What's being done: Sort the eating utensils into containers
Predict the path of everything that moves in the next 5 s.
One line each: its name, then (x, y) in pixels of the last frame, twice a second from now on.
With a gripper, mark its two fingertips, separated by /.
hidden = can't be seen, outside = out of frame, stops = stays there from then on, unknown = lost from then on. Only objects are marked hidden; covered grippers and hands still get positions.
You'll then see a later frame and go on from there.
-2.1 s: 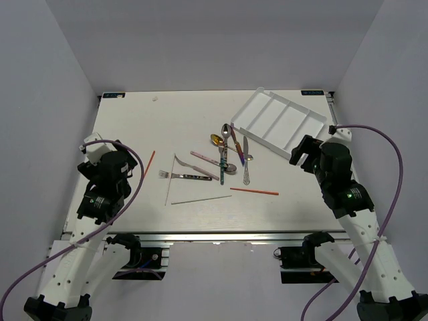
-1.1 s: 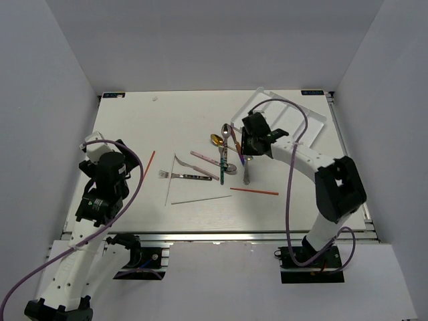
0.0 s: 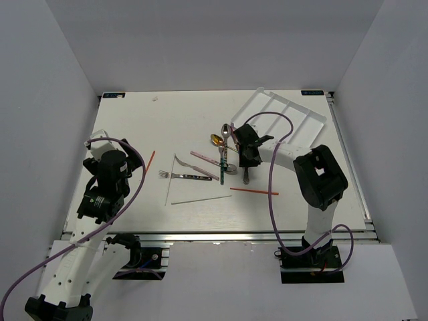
silver table knife: (246, 160) (245, 160) (248, 162) (249, 158) (297, 131) (306, 129) (305, 135) stops
robot's right gripper: (244, 165)/(248, 165) (245, 165)/(247, 165) (248, 168)/(249, 168) (249, 163)/(250, 163) (291, 131)/(292, 132) (306, 128)/(306, 128) (300, 132)/(309, 138) (262, 117)/(275, 120) (219, 134)/(230, 131) (224, 137)/(232, 134) (227, 139)/(231, 137)

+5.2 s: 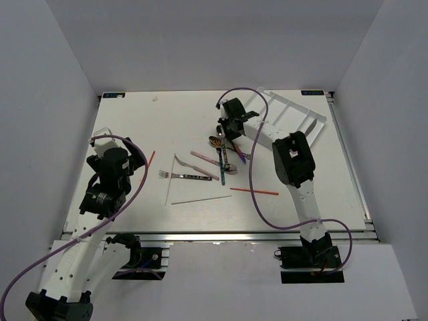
iridescent knife: (235, 145) (235, 148) (233, 151) (233, 152) (233, 151) (233, 150) (237, 154) (239, 156) stops
robot's right gripper: (228, 139)/(230, 138) (229, 140)/(229, 140) (230, 141)/(230, 141) (227, 146)/(234, 144) (228, 142)/(230, 142) (229, 143)/(231, 142) (234, 147)/(235, 146) stops

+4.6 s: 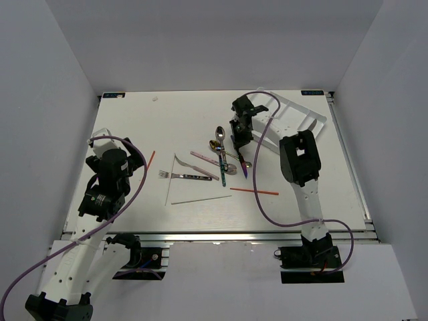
iridescent knife: (239, 156) (238, 158) (237, 160) (238, 162) (239, 164) (241, 163) (245, 158) (263, 150) (295, 133) (302, 133) (303, 136)
robot's right gripper: (236, 149)/(238, 148) (234, 148)/(236, 148) (232, 151)/(233, 151) (232, 152)/(234, 152) (234, 154)/(236, 154) (235, 153)/(237, 153) (238, 149)/(240, 149) (257, 139)/(259, 139) (300, 124)/(302, 125) (306, 121)/(308, 122) (306, 128)/(309, 131)

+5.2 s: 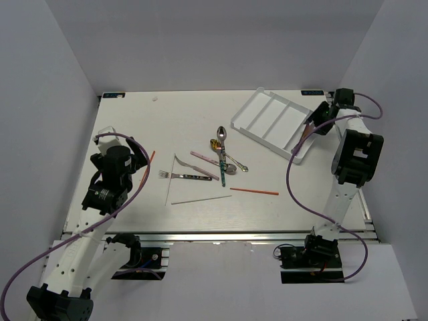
silver spoon with dark patterned handle: (223, 147) (223, 147) (223, 147) (223, 147) (223, 147) (223, 147) (222, 147) (223, 145) (243, 136) (288, 121) (285, 125)
robot's right gripper: (305, 123)/(313, 131) (287, 110)/(301, 117) (228, 141)/(237, 140) (222, 152)/(228, 151) (223, 150)/(225, 150) (223, 149)/(225, 149) (223, 149)/(223, 149) (224, 147)/(224, 147) (247, 134)/(247, 134) (288, 123)/(288, 123) (278, 115)/(292, 124)

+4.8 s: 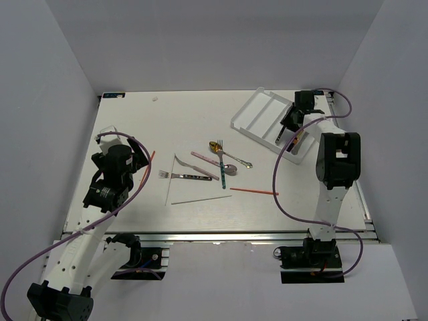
gold spoon with ornate handle: (229, 154) (229, 154) (229, 154) (228, 155) (228, 157) (227, 157) (230, 154) (248, 135) (266, 115) (273, 113) (275, 120)
robot's right gripper: (283, 123)/(288, 127) (252, 115)/(266, 116) (224, 152)/(230, 146) (227, 154)/(231, 151) (227, 155)/(231, 152) (223, 157)/(226, 154) (226, 157)/(226, 156) (238, 144)/(238, 144) (250, 119)/(250, 119) (292, 106)/(292, 106) (283, 123)/(284, 124)

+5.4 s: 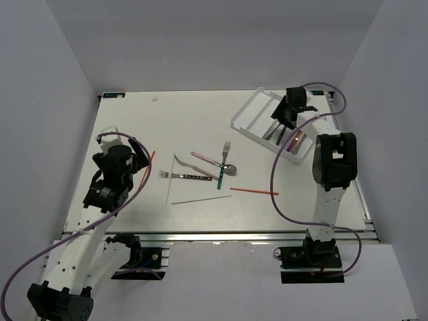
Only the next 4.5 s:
spoon with pink handle: (215, 162) (215, 162) (215, 162) (211, 161) (201, 149) (200, 131) (248, 121) (288, 115) (285, 122) (284, 128)
fork with green handle: (223, 165) (223, 165) (223, 165) (221, 165) (216, 164) (231, 171) (248, 180) (254, 183) stops
orange chopstick: (254, 191) (254, 191) (254, 191) (254, 191) (254, 191) (257, 192) (266, 195) (272, 198) stops
robot's right gripper: (274, 117)/(284, 124) (200, 140)/(208, 134) (208, 159)/(211, 154) (206, 159)/(206, 159) (191, 145)/(191, 144) (197, 127)/(198, 127) (256, 99)/(257, 99) (291, 107)/(292, 108) (287, 114)/(293, 120) (281, 98)/(297, 108)

